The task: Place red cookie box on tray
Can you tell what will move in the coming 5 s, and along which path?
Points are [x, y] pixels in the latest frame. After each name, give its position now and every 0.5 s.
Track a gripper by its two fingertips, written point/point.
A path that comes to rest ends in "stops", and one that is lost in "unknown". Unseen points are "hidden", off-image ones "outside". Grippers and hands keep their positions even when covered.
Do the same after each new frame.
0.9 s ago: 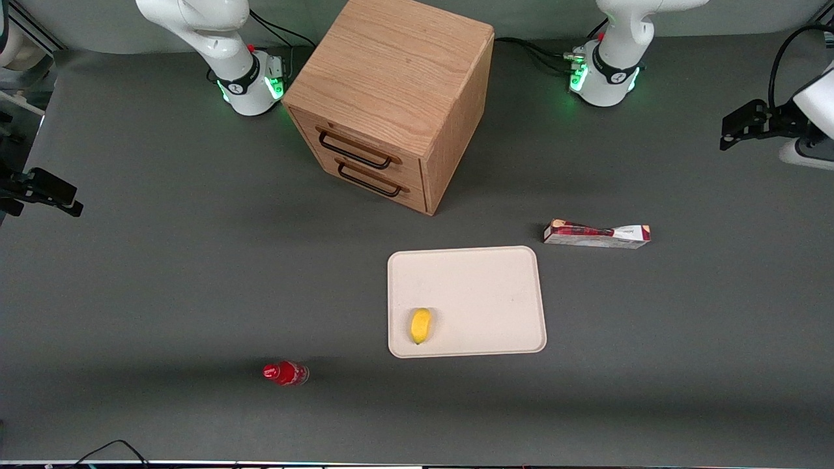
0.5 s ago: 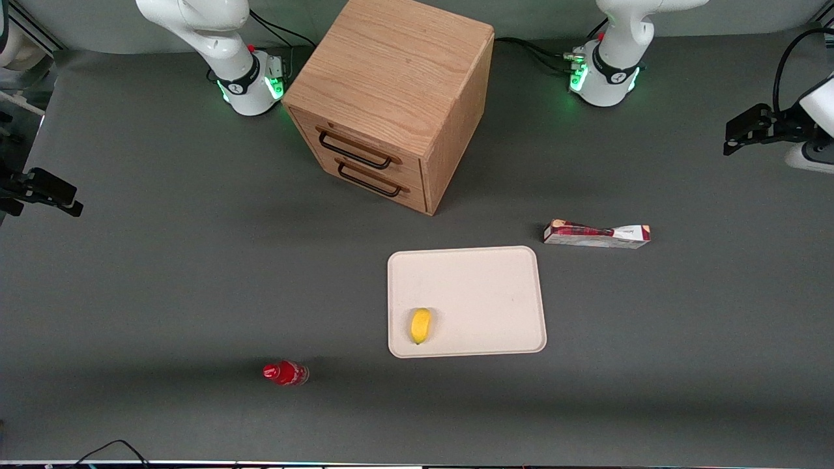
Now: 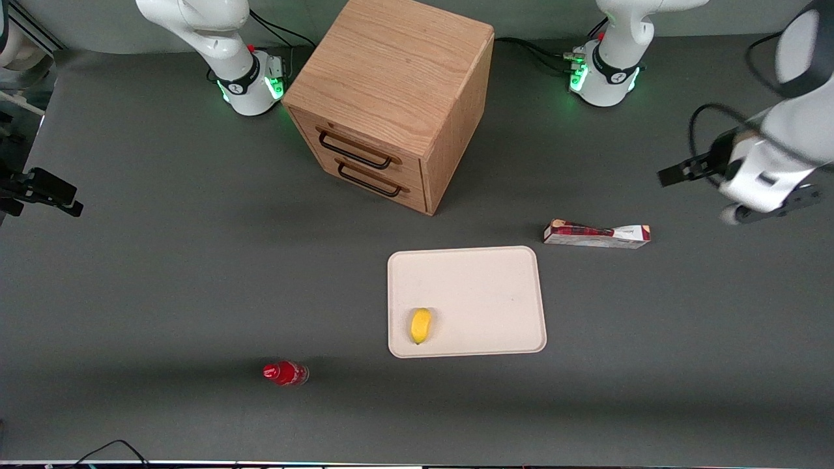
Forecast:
red cookie box: [597, 234] [597, 234] [597, 234] [596, 234] [602, 239] [622, 236] [555, 249] [525, 280] stops
gripper: [667, 178]/[715, 164] [612, 224]/[640, 196] [595, 242]/[614, 215] [594, 240]/[599, 231] [602, 244]/[603, 242] [626, 238]/[628, 236] [551, 249]/[553, 248] [523, 285]/[525, 284] [524, 289]/[553, 282] [608, 238]/[656, 232] [680, 158]/[737, 154]

